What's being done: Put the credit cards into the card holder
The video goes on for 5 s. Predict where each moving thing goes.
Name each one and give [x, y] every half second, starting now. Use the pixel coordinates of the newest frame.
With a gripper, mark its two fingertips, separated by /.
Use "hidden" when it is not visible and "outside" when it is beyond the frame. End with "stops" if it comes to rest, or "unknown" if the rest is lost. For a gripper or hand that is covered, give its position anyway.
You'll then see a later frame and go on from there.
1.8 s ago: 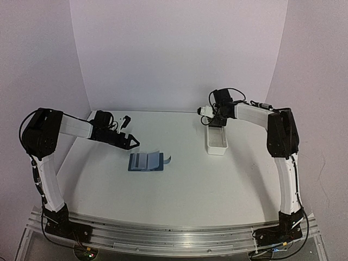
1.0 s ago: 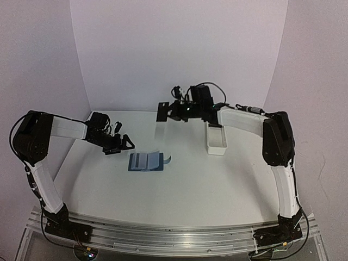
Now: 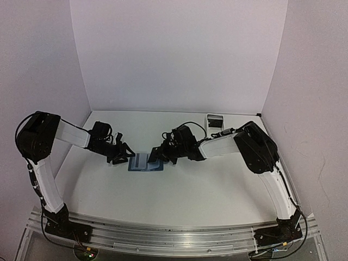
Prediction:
robot's left gripper: [127, 161]/[135, 156] [130, 159]/[135, 156] [131, 159]/[135, 157] [131, 159]/[135, 157] [131, 159]/[135, 157] [131, 159]/[135, 157] [133, 160]/[137, 157] stops

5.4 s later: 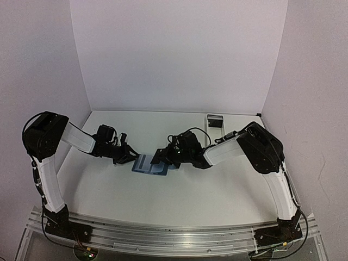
black credit card: [158, 156] [158, 156] [156, 157] [154, 160] [153, 164] [152, 166] [151, 167] [152, 169] [154, 171] [155, 172] [152, 173]
blue card holder: [151, 164] [151, 164] [151, 164] [151, 165] [151, 167] [151, 168] [151, 168] [153, 170] [155, 172] [155, 174] [154, 175]
robot's left gripper: [134, 160]/[138, 157] [134, 160]/[138, 157] [135, 160]/[138, 157] [134, 161]/[140, 157] [133, 165]/[139, 161] [134, 166]/[138, 163] [136, 164]/[137, 164] [137, 165]/[137, 164] [139, 166]/[139, 166] stops
robot's right gripper: [158, 157]/[158, 157] [157, 157]/[157, 157] [154, 158]/[154, 158] [154, 160]/[154, 160] [152, 168]/[152, 168] [149, 168]/[149, 168] [149, 170]/[149, 170] [150, 171]/[150, 171] [154, 172]/[154, 172] [157, 174]/[157, 174] [148, 173]/[152, 176]

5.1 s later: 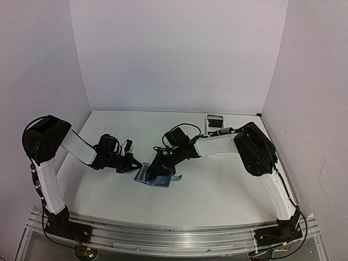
black credit card: [152, 173] [158, 173] [164, 171] [164, 171] [164, 171] [164, 171] [159, 171] stops
blue card holder: [154, 175] [158, 175] [164, 173] stops
robot's left gripper: [141, 166]/[141, 166] [142, 168]/[142, 168] [142, 169]/[143, 169] [143, 170]/[143, 170] [144, 173]/[144, 173] [145, 173]/[145, 173] [147, 173]/[147, 173] [147, 173]/[147, 173] [144, 168]/[145, 168] [137, 169]/[146, 167] [140, 171]/[151, 167]
robot's right gripper: [148, 173]/[152, 176] [151, 169]/[160, 174] [150, 164]/[169, 169] [157, 165]/[176, 167] [169, 167]/[174, 168] [173, 170]/[173, 170] [166, 173]/[166, 173] [164, 171]/[165, 171] [174, 151]/[190, 154] [183, 170]/[193, 171] [183, 170]/[184, 171]

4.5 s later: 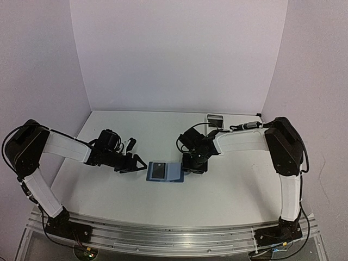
blue card holder: [165, 172] [164, 170] [162, 169] [157, 170] [151, 171] [149, 171] [149, 170] [148, 171] stops
robot's left gripper: [137, 169]/[146, 167] [141, 171]/[151, 167] [145, 170]/[153, 165] [146, 171]/[152, 168] [137, 171]/[145, 169] [130, 170]/[139, 168] [128, 168]/[135, 167] [133, 164]/[144, 163] [138, 173]/[142, 172] [141, 171]/[141, 171] [141, 173]/[141, 173]
robot's right gripper: [184, 170]/[192, 171] [183, 170]/[183, 171] [178, 169]/[178, 169] [153, 160]/[157, 161] [147, 165]/[155, 167] [132, 151]/[146, 152] [155, 142]/[166, 145] [151, 169]/[160, 171] [147, 171]/[156, 173] [149, 169]/[157, 173] [151, 170]/[156, 173]

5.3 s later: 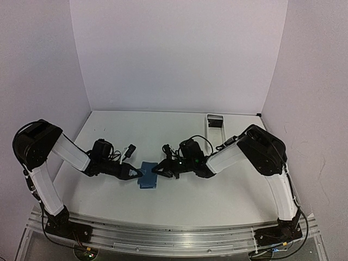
blue card holder: [148, 175] [157, 161] [160, 152] [158, 144] [155, 135] [148, 129] [149, 132] [150, 136] [149, 141] [149, 151] [152, 166]
robot's left gripper: [141, 174]/[141, 174] [133, 157]/[139, 164] [153, 151]/[155, 176] [157, 145]/[158, 155] [147, 127]/[148, 128] [143, 126]/[143, 126] [142, 126]/[142, 126] [140, 134]/[140, 146] [146, 135]/[143, 149] [146, 142]/[146, 143] [149, 165]/[149, 164]
robot's right gripper: [153, 171]/[153, 171] [164, 159]/[164, 160] [165, 144]/[165, 144] [163, 143]/[163, 143] [155, 126]/[168, 135] [160, 124]/[174, 123] [155, 133]/[159, 131] [158, 138]/[159, 138] [152, 145]/[152, 144] [151, 145]/[155, 138] [174, 154]/[188, 154]

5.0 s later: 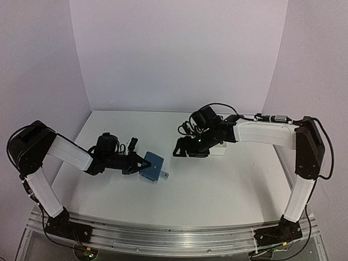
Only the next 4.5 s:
blue card holder: [152, 166] [155, 173] [155, 173] [154, 173] [154, 173] [154, 173] [154, 173] [155, 167] [158, 156] [161, 148]
robot's left gripper: [149, 165]/[149, 164] [152, 173]/[152, 172] [151, 174]/[152, 173] [151, 174]/[152, 173] [151, 174]/[152, 173] [150, 174]/[154, 171] [149, 175]/[152, 172] [150, 173]/[150, 172] [156, 155]/[156, 155] [158, 147]/[157, 147]
robot's right gripper: [174, 154]/[188, 154] [172, 173]/[180, 176] [166, 173]/[167, 173] [164, 174]/[164, 174] [159, 170]/[162, 171] [159, 170]/[159, 170] [158, 170]/[158, 170] [160, 156]/[167, 159] [176, 159]/[183, 158] [176, 147]/[180, 144]

